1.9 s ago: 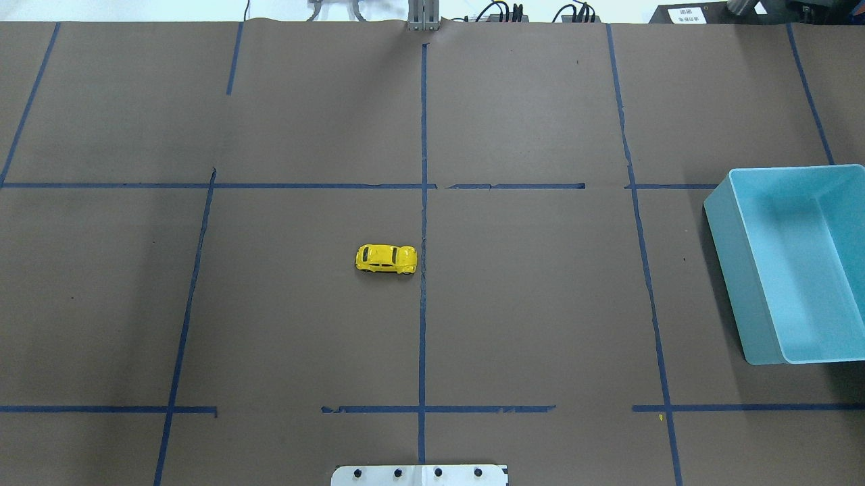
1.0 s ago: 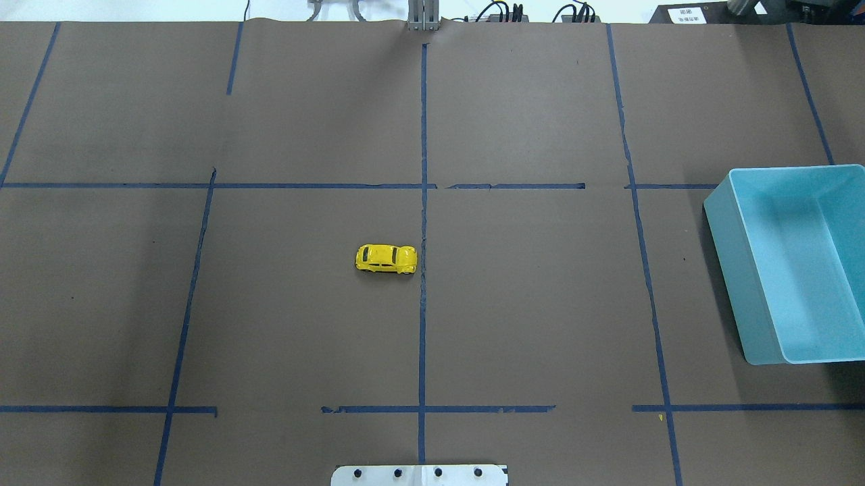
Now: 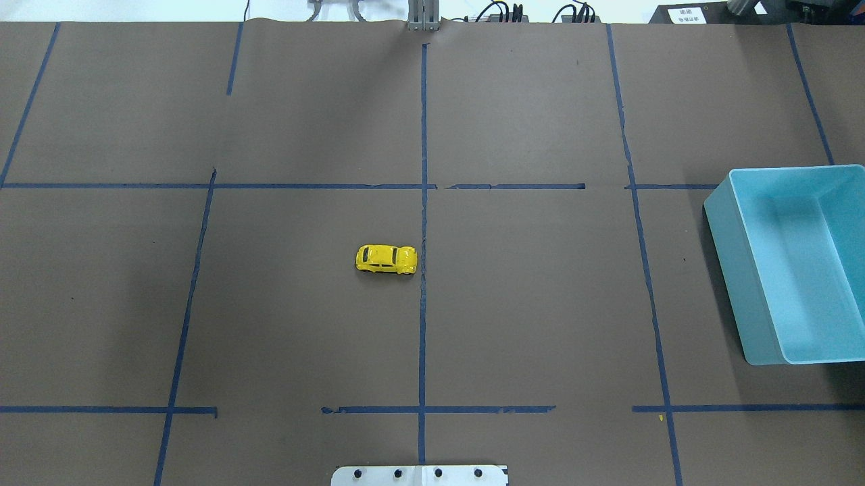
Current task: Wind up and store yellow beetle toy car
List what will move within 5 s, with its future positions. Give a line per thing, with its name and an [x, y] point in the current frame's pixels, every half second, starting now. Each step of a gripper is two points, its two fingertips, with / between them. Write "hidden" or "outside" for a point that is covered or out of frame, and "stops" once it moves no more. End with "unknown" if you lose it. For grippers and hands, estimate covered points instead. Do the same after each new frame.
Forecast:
robot's left gripper: outside [96, 109]/[136, 143] [269, 162]/[275, 213] [350, 222]/[344, 274] [365, 223]/[359, 272] [376, 219]/[372, 267] [380, 221]/[376, 268] [389, 232]/[384, 277] [388, 246]/[386, 269] [392, 236]/[390, 258] [400, 236]/[397, 258]

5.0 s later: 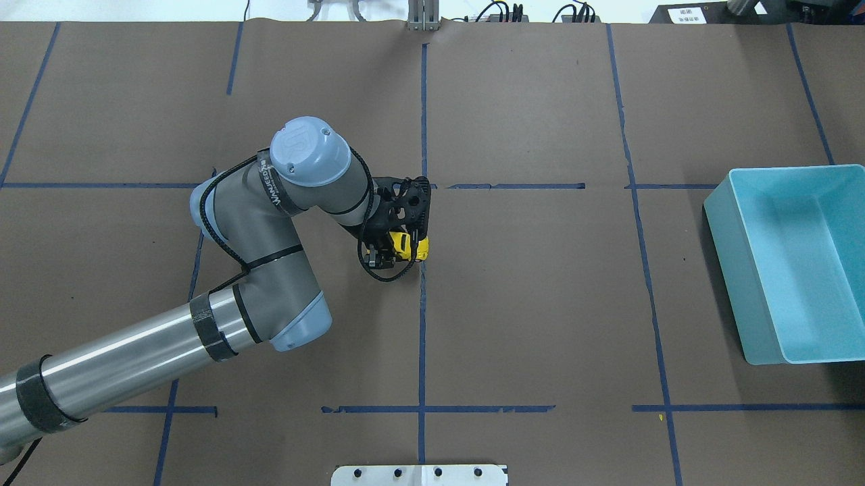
yellow beetle toy car: [397, 246] [395, 250] [391, 251] [374, 253] [355, 250] [337, 251] [324, 254] [274, 257] [242, 261] [312, 256] [463, 243]
robot's left gripper: [400, 236]/[397, 258] [398, 240]/[395, 263] [392, 242]/[389, 264] [378, 244]/[374, 267] [350, 238]/[346, 260] [338, 241]/[334, 263] [329, 245]/[325, 267] [287, 248]/[282, 270] [195, 248]/[185, 282] [170, 237]/[155, 284] [164, 232]/[150, 279]

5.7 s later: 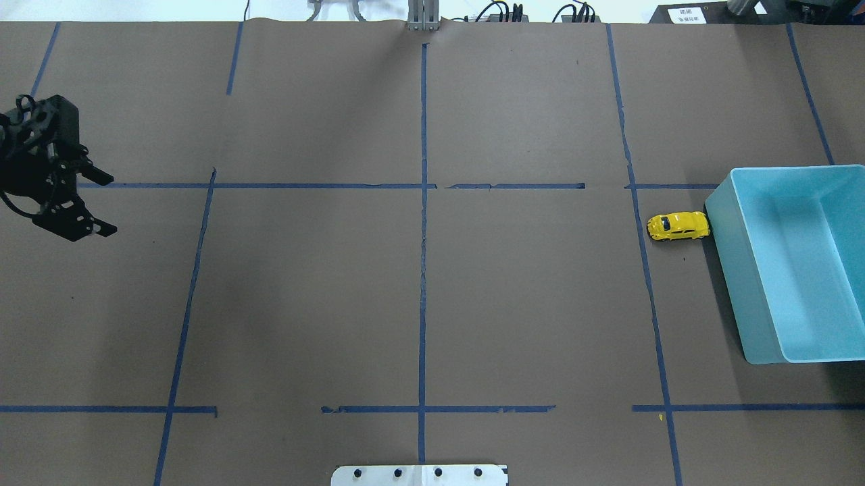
robot's left gripper: [113, 186]/[116, 233] [13, 161]/[39, 197] outside outside outside outside stops
robot's right gripper: outside outside [836, 172]/outside [797, 199]/[832, 167] [791, 221]/[822, 186] [783, 221]/[793, 172] [743, 244]/[740, 191] [696, 243]/[691, 196] [679, 244]/[674, 198] [684, 245]/[676, 200] [676, 242]/[668, 201]

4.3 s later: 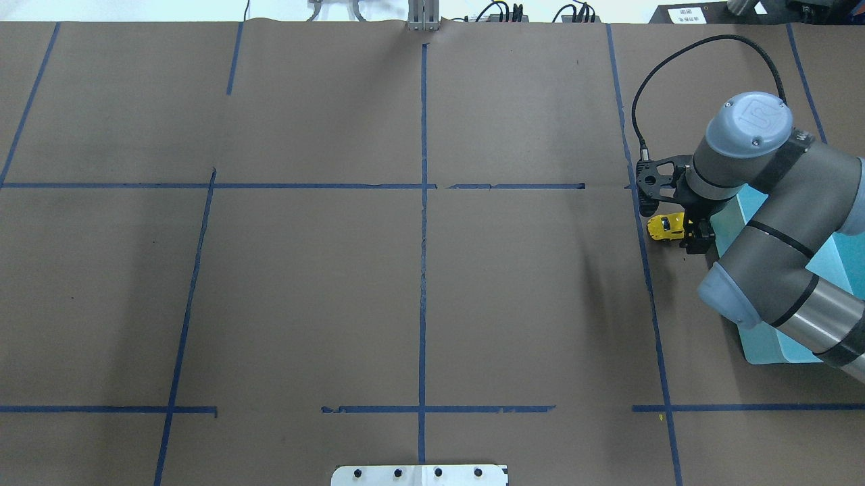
yellow beetle toy car: [679, 225] [679, 225] [689, 217] [707, 203] [762, 200] [834, 234] [810, 307] [799, 328] stops
robot's right gripper: [682, 245]/[676, 200] [680, 243]/[672, 200] [673, 235]/[667, 205] [686, 217]/[683, 195] [759, 215]/[753, 189] [842, 256]/[834, 230] [837, 272]/[825, 230] [863, 245]/[856, 194] outside outside outside

